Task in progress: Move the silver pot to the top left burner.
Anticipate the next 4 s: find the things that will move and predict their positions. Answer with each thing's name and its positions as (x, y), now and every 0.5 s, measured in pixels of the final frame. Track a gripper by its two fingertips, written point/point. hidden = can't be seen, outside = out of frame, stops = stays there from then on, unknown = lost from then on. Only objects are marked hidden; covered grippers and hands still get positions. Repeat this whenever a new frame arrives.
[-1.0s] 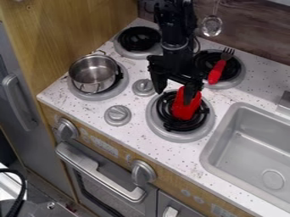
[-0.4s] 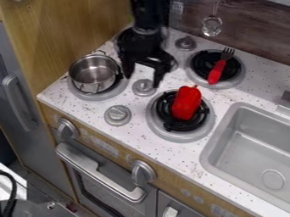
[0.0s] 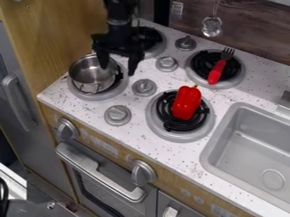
silver pot: (93, 73) (94, 74) (98, 72) (108, 63) (118, 54) (126, 43) (135, 37) (136, 39) (138, 41)
black robot gripper: (104, 68)/(131, 75) (104, 83)/(127, 90) (110, 79)/(121, 86) (120, 69)/(128, 75) (130, 59)/(135, 63) (137, 51)/(141, 55) (147, 47)/(151, 50) (149, 53)/(159, 55) (144, 46)/(165, 52)

